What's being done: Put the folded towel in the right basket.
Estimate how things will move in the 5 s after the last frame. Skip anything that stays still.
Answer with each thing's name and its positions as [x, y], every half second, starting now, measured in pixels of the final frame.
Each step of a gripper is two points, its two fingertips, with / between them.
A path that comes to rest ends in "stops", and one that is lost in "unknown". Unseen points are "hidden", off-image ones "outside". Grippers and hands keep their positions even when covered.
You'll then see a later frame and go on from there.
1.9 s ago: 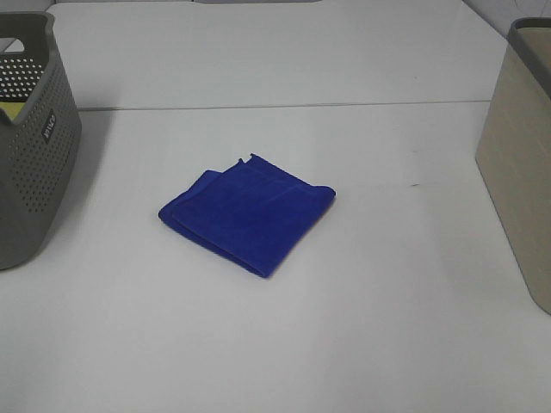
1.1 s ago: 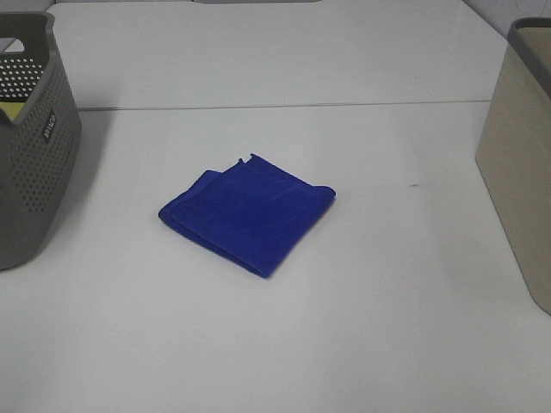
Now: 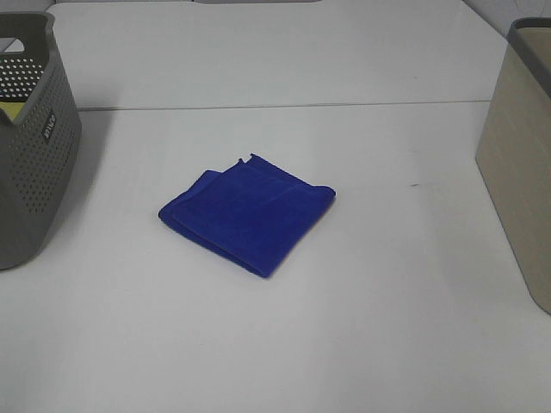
black robot gripper: outside outside outside outside outside outside outside [372, 73]/[428, 106] [332, 109]/[378, 144] [304, 172]/[343, 210] [288, 207]/[327, 243]

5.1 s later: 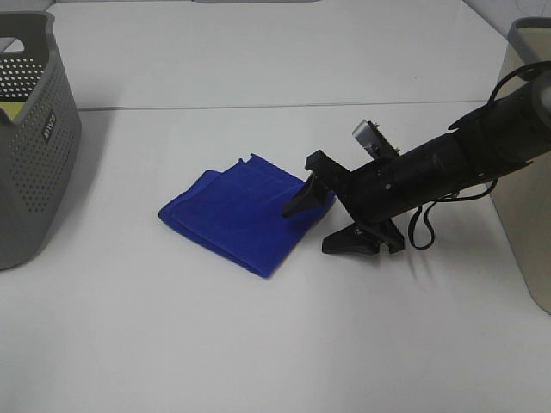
folded blue towel: [247, 214] [230, 211] [217, 206] [228, 191] [239, 176] [286, 143] [401, 75] [493, 21] hidden hidden hidden
black robot gripper: [283, 214]/[323, 250] [239, 220]/[268, 250] [202, 221]/[221, 246] [208, 191]/[222, 211] [214, 162]/[223, 176] [218, 143]/[224, 152] outside outside outside outside outside

